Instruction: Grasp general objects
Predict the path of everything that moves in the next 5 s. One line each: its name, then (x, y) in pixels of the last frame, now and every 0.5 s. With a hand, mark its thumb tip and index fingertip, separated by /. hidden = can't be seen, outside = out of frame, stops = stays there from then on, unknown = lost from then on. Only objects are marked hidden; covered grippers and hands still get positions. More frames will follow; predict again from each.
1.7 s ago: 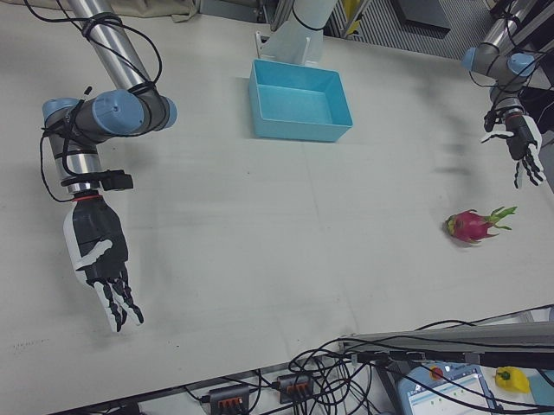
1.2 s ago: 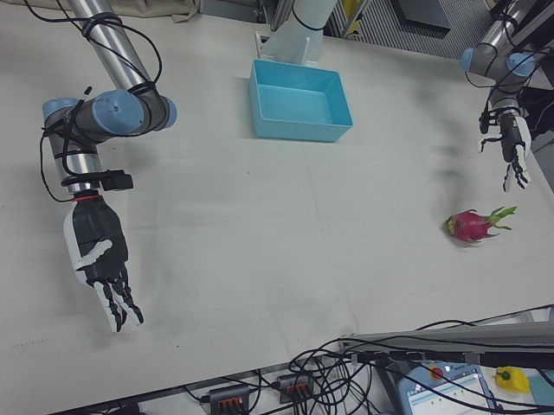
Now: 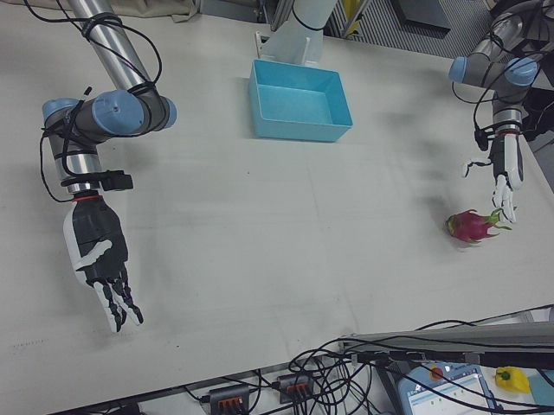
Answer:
right robot hand: (464, 176)/(497, 210) (458, 170)/(505, 218) (449, 174)/(494, 226) (439, 181)/(478, 234) (435, 186)/(472, 240) (435, 191)/(473, 244) (435, 195)/(471, 247) (436, 199)/(473, 251) (437, 202)/(475, 254) (444, 209)/(472, 253) (451, 215)/(468, 253)

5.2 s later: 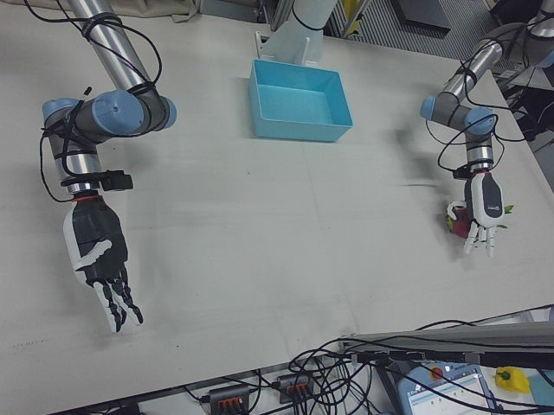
right robot hand: (454, 218)/(467, 252) (448, 209)/(470, 250) (442, 200)/(474, 249) (442, 198)/(477, 248) (456, 209)/(478, 252) (461, 215)/(479, 254) (460, 216)/(480, 255) (458, 218)/(480, 256) (458, 217)/(474, 249) (458, 216)/(467, 240) (458, 214)/(460, 231)

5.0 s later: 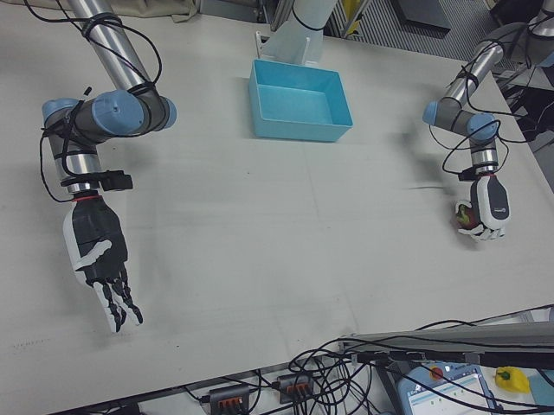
pink dragon fruit: (479, 220) (476, 211) (473, 201) (463, 188) (434, 167) (402, 139) (370, 110) (352, 83) (339, 66) (327, 51) (327, 48)
right robot hand: (458, 214)/(460, 231) (458, 202)/(458, 218) (457, 190)/(457, 206) (449, 175)/(447, 189) (426, 150)/(420, 159) (403, 117)/(395, 123) (379, 84)/(370, 87) (362, 56)/(351, 57) (351, 39)/(339, 38) (340, 24)/(328, 22) (341, 21)/(324, 20)

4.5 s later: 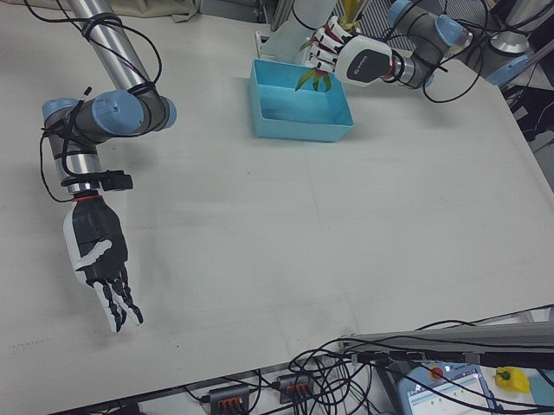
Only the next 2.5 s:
pink dragon fruit: (327, 51) (327, 48) (328, 45) (328, 42) (312, 70) (297, 99)
right robot hand: (340, 24)/(328, 22) (341, 21)/(324, 20) (341, 17)/(320, 19) (342, 13)/(316, 17) (340, 13)/(315, 19) (338, 14)/(313, 22)

